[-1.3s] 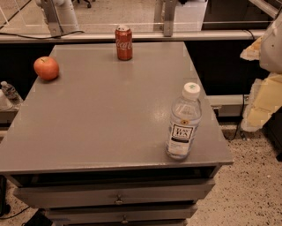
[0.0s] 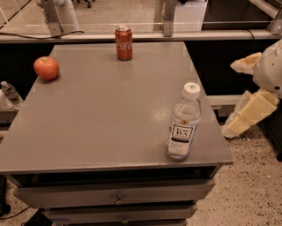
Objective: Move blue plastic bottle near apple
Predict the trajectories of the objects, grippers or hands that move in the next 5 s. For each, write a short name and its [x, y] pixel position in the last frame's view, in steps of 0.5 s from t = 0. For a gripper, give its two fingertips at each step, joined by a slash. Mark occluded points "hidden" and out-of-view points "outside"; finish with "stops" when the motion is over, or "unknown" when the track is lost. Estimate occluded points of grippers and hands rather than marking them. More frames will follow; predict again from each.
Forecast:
clear plastic bottle with white cap: [184, 123] [184, 123] [184, 123] [184, 123] [184, 123] [186, 114] [190, 89] [190, 79] [175, 67] [141, 55] [116, 47]
robot gripper with yellow fingers: [223, 132]/[232, 66] [211, 134]/[218, 71] [199, 136]/[204, 77] [186, 135]/[192, 85] [173, 129]/[183, 100] [174, 118]/[184, 95] [178, 92]/[188, 71] [178, 83]/[188, 61] [163, 70]/[172, 49] [129, 57]/[139, 37] [102, 47]/[113, 30]

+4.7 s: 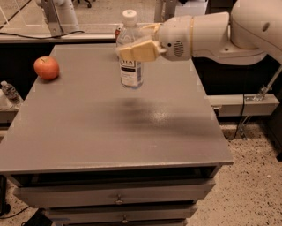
clear plastic bottle with white cap: [130, 51] [112, 46] [98, 46] [84, 47] [69, 45] [65, 50] [65, 54] stops
robot gripper with yellow fingers: [117, 52]/[128, 34] [98, 45]/[108, 29] [84, 44]/[95, 29] [69, 44]/[80, 30] [53, 41]/[64, 29] [49, 46]/[61, 33] [48, 50]/[60, 37] [50, 52]/[62, 38] [50, 54]/[62, 39] [49, 64]/[68, 34] [65, 59]/[85, 29]

